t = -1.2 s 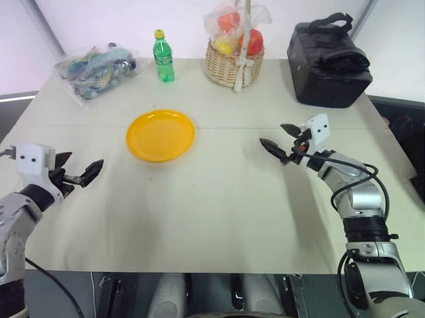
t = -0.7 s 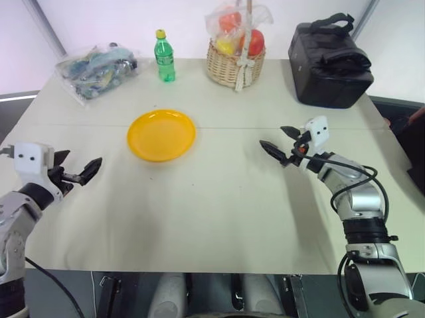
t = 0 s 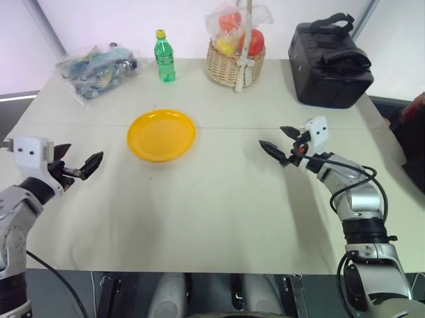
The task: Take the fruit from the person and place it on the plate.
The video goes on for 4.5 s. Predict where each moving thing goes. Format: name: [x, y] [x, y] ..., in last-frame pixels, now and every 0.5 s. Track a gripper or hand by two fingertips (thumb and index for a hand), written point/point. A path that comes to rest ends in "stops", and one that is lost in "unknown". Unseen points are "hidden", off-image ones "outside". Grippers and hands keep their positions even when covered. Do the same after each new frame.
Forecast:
red and yellow pomegranate: [413, 113] [337, 90] [244, 64] [242, 65] [250, 66] [251, 66] [241, 71] [208, 96] [175, 122] [159, 125]
left gripper: [104, 152]/[72, 144] [104, 146]/[72, 138] [104, 140]/[72, 132] [131, 118]/[109, 97] [146, 127]/[127, 106] [146, 131]/[127, 111] [142, 136]/[122, 116] [130, 149]/[106, 133] [118, 162]/[89, 149] [114, 161]/[84, 148]
right gripper: [259, 140]/[280, 127] [259, 141]/[279, 128] [258, 142]/[279, 129] [268, 116]/[295, 103] [259, 77]/[288, 71] [246, 70]/[272, 64] [231, 77]/[253, 69] [201, 102]/[222, 90] [171, 126]/[191, 110] [161, 127]/[181, 109]
person's hand: [413, 106]/[403, 117] [338, 77]/[322, 92] [247, 44]/[223, 64] [243, 45]/[220, 64] [251, 43]/[226, 68] [252, 42]/[232, 67] [263, 40]/[246, 69] [325, 82]/[307, 97] [386, 123]/[369, 125] [410, 140]/[392, 136]

